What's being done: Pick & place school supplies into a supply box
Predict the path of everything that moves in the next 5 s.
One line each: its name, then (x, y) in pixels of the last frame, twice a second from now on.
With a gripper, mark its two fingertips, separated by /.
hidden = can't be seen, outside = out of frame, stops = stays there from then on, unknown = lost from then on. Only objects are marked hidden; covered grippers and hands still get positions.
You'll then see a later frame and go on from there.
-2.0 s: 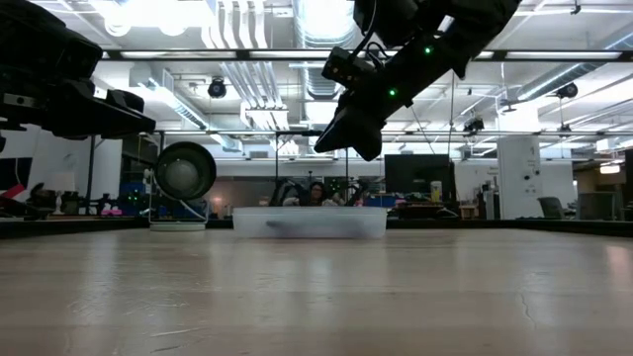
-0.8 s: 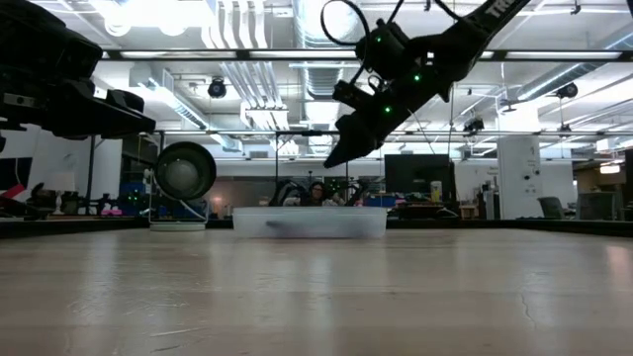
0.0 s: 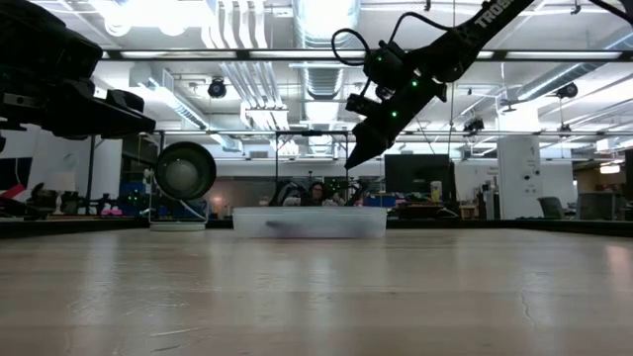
translucent plastic supply box with hinged lid: (310, 222) (310, 222) (310, 222) (310, 222) (310, 222) (310, 222) (310, 222) (309, 222) (305, 222) (302, 222) (296, 222)
robot's right gripper: (346, 168)/(347, 167) (339, 177)/(341, 176) (334, 197)/(335, 196) (335, 195)/(336, 194) (334, 197)/(336, 196) (335, 208)/(337, 206) (340, 212)/(341, 211) (345, 215)/(346, 215) (354, 220)/(355, 219) stops

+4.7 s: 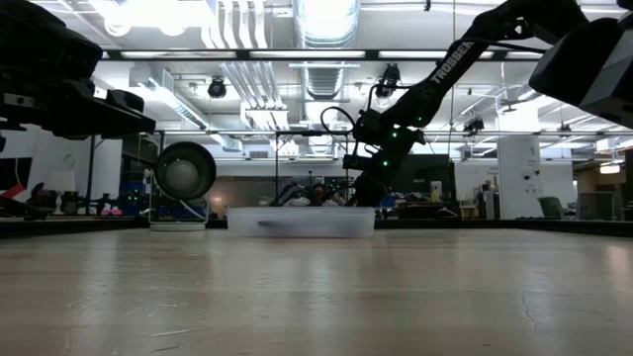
translucent plastic supply box with hinged lid: (301, 222) (294, 222) (287, 222) (279, 223) (273, 223) (269, 217) (275, 211) (280, 204) (285, 198) (288, 195) (295, 193)
robot's right gripper: (354, 219)/(354, 219) (353, 220)/(353, 220) (346, 220)/(346, 220) (344, 215)/(344, 215) (342, 210)/(342, 210) (335, 192)/(335, 192) (339, 176)/(339, 176) (341, 164)/(341, 164) (341, 153)/(341, 153) (344, 151)/(344, 151) (348, 146)/(348, 146)

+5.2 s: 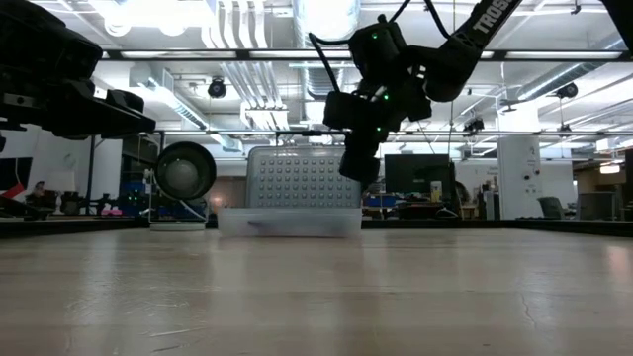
translucent plastic supply box with hinged lid: (295, 193) (292, 192) (294, 192) (297, 191) (298, 189) (294, 188) (291, 188) (290, 188) (289, 186) (285, 185) (281, 184)
robot's right gripper: (348, 147)/(348, 147) (345, 144)/(345, 144) (346, 140)/(346, 140) (350, 139)/(350, 139) (354, 140)/(354, 140) (351, 147)/(351, 147) (348, 141)/(348, 141) (344, 131)/(344, 131) (339, 121)/(339, 121) (338, 119)/(338, 119) (336, 114)/(336, 114)

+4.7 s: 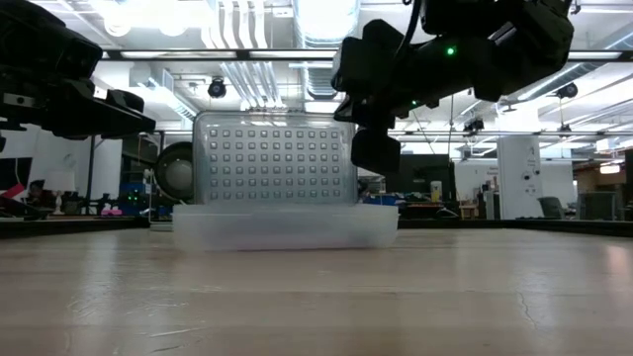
robot's left gripper: (150, 135)/(141, 135) (150, 135)/(141, 135) (150, 135)/(141, 135) (155, 132)/(146, 132) (172, 141)/(173, 143) (181, 144)/(183, 144) (192, 152)/(194, 153) (203, 154)/(206, 155) (215, 154)/(217, 155) stops
robot's right gripper: (337, 116)/(337, 116) (336, 114)/(336, 114) (333, 112)/(333, 112) (332, 110)/(332, 110) (331, 110)/(331, 110) (331, 110)/(331, 110) (331, 110)/(331, 110) (331, 110)/(331, 110) (332, 114)/(332, 113) (328, 116)/(329, 100) (325, 98)/(327, 80)

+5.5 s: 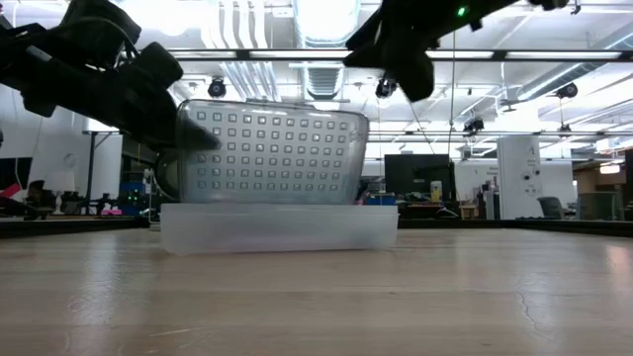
translucent plastic supply box with hinged lid: (276, 179) (279, 214) (279, 214) (285, 214) (296, 215) (290, 215) (284, 215) stops
robot's left gripper: (221, 143)/(219, 140) (208, 132)/(201, 125) (207, 124)/(200, 117) (245, 174)/(239, 169) (254, 188)/(249, 184) (250, 193)/(244, 189) (243, 202)/(237, 199) (248, 178)/(242, 174) (255, 140)/(249, 135) (257, 135)/(250, 133) (257, 144)/(251, 141)
robot's right gripper: (345, 62)/(348, 49) (337, 58)/(336, 52) (342, 94)/(336, 96) (335, 149)/(330, 148) (344, 167)/(338, 167) (359, 186)/(353, 186) (352, 208)/(348, 207) (346, 185)/(342, 185) (339, 161)/(334, 161) (336, 157)/(332, 158) (337, 154)/(335, 157)

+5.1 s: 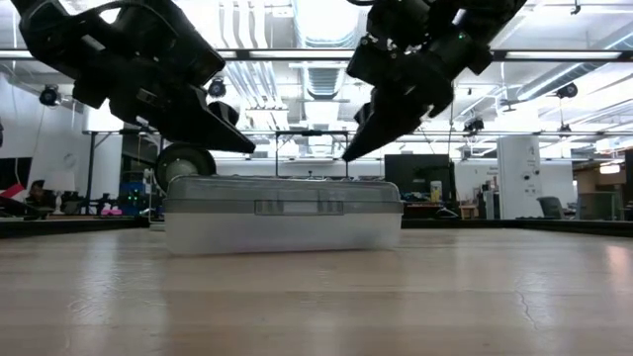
robot's left gripper: (255, 148)/(250, 146) (235, 126)/(230, 123) (193, 88)/(186, 83) (177, 74)/(170, 69) (177, 72)/(170, 67) (177, 72)/(170, 67) (177, 72)/(170, 67) (175, 65)/(168, 59) (164, 50)/(157, 43) (156, 47)/(149, 40) (157, 49)/(150, 43)
robot's right gripper: (347, 156)/(345, 159) (377, 111)/(375, 117) (397, 70)/(393, 77) (420, 48)/(417, 55) (448, 53)/(445, 61) (445, 55)/(443, 60) (459, 10)/(456, 17) outside outside (502, 16)/(501, 21) (485, 69)/(486, 74)

